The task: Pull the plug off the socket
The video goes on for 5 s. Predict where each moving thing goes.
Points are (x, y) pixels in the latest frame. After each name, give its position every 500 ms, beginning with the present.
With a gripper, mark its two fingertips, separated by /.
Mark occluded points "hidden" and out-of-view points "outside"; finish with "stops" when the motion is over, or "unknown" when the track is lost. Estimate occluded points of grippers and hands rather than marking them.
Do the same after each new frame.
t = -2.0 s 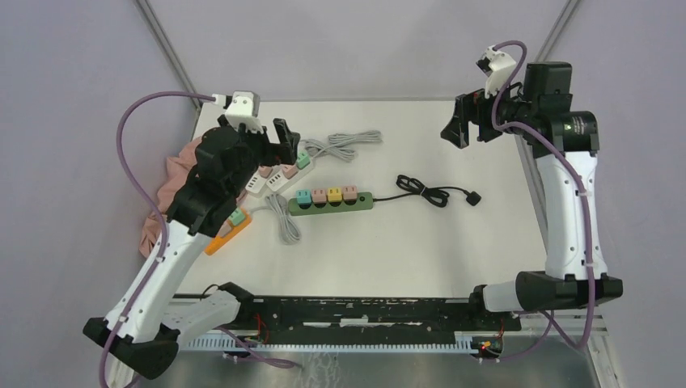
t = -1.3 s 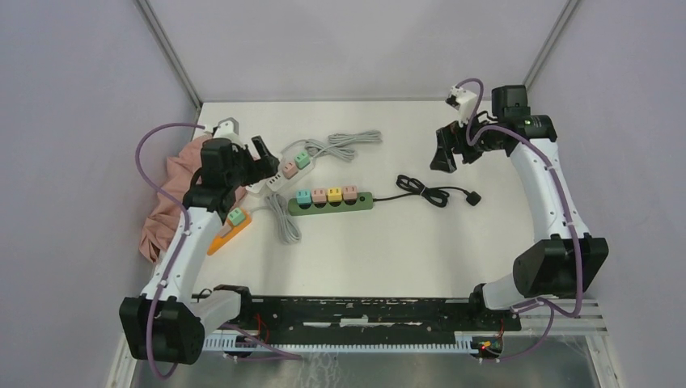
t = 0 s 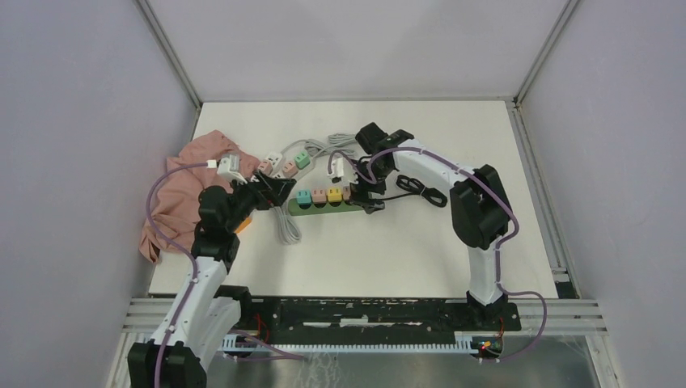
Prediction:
green power strip: (331, 203) (331, 203) (332, 204) (383, 229) (398, 242) stops
teal plug: (303, 197) (303, 197) (305, 199) (356, 226) (374, 244) stops
pink plug: (319, 196) (319, 196) (320, 198) (372, 221) (390, 238) stops
robot's left gripper: (275, 183)/(294, 180) (286, 190)/(300, 188) (293, 192)/(303, 194) (340, 212)/(349, 225) (359, 237)/(369, 262) (341, 228)/(357, 254) (334, 228)/(353, 250) (343, 235)/(359, 259) (350, 241)/(365, 266) (356, 244)/(370, 267) (362, 246)/(373, 266)
robot's right gripper: (368, 212)/(366, 186) (361, 210)/(362, 188) (363, 210)/(362, 196) (416, 227)/(411, 215) (434, 238)/(421, 213) (420, 224)/(409, 192) (396, 231)/(389, 201) (397, 237)/(387, 207) (398, 238)/(387, 208) (397, 241)/(386, 211) (392, 249)/(380, 219)

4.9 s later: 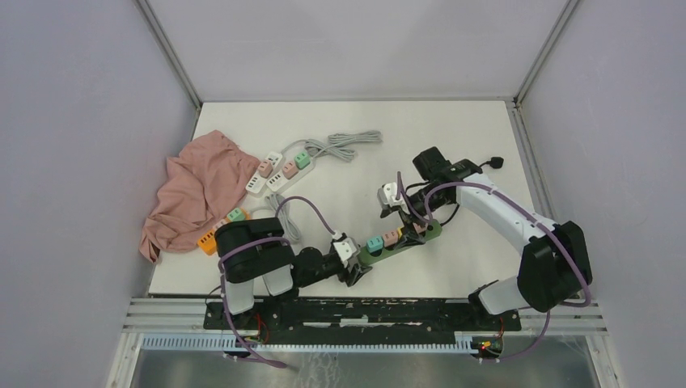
robot's right gripper: (393, 248)/(381, 218) (384, 255)/(372, 227) (378, 253)/(369, 231) (374, 250)/(369, 240) (373, 250)/(370, 243) (375, 249)/(371, 242) (372, 249)/(370, 242) (375, 252)/(371, 245) stops

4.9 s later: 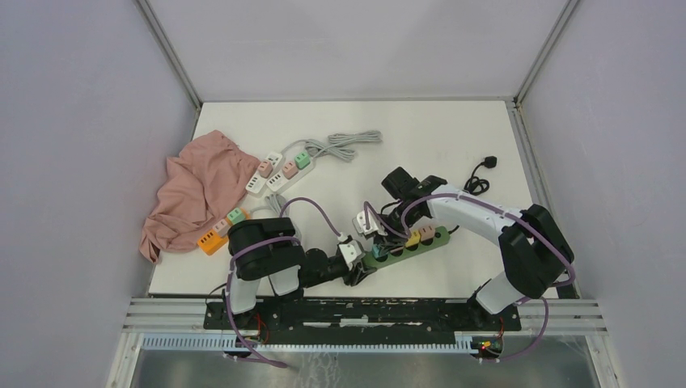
teal plug: (379, 250) (379, 249) (380, 248) (380, 247) (378, 241) (381, 232) (387, 212) (391, 190) (384, 174) (380, 167) (384, 168)
robot's left gripper: (369, 253)/(376, 267) (369, 254)/(376, 267) (369, 254)/(376, 268) (369, 254)/(376, 268) (369, 254)/(376, 268) (360, 246)/(373, 268) (364, 234)/(380, 256) (354, 231)/(371, 252) (339, 231)/(357, 251) stops
robot's right gripper: (379, 254)/(375, 247) (377, 252)/(374, 244) (376, 254)/(372, 247) (378, 253)/(374, 246) (370, 256)/(366, 249) (381, 236)/(378, 228) (388, 211)/(387, 204) (390, 187)/(393, 181) (383, 165)/(387, 163) (379, 162)/(384, 162) (395, 158)/(409, 157)

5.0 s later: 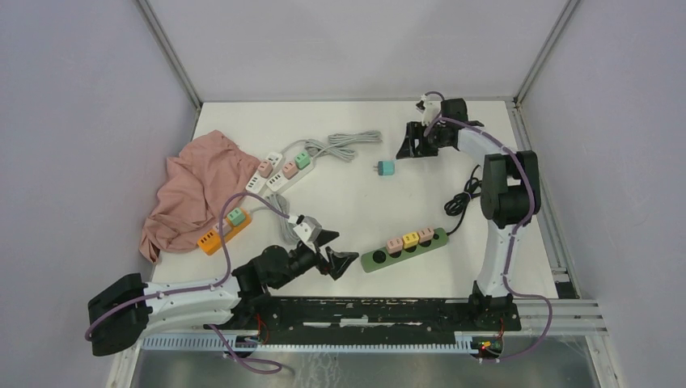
robot's left gripper: (339, 233)/(357, 252) (344, 239)/(361, 258) (350, 236)/(366, 258) stops
robot's right gripper: (397, 157)/(411, 155) (407, 176)/(416, 157) (410, 217)/(409, 188) (410, 240)/(404, 208) (409, 253)/(397, 221) (406, 267)/(390, 238) (406, 270)/(389, 242) (406, 273)/(389, 249) (402, 272)/(388, 250) (395, 258)/(386, 239) (392, 250)/(389, 240)

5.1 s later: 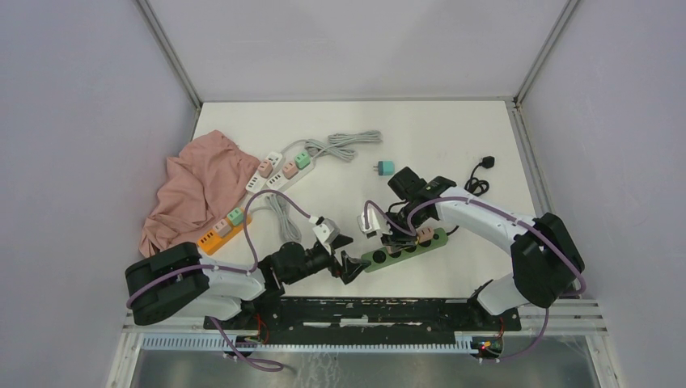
robot's left gripper: (354, 239)/(370, 261) (354, 243)/(370, 264) (357, 248)/(372, 271) (356, 252)/(370, 275) (361, 250)/(374, 271) (366, 255)/(374, 268) stops

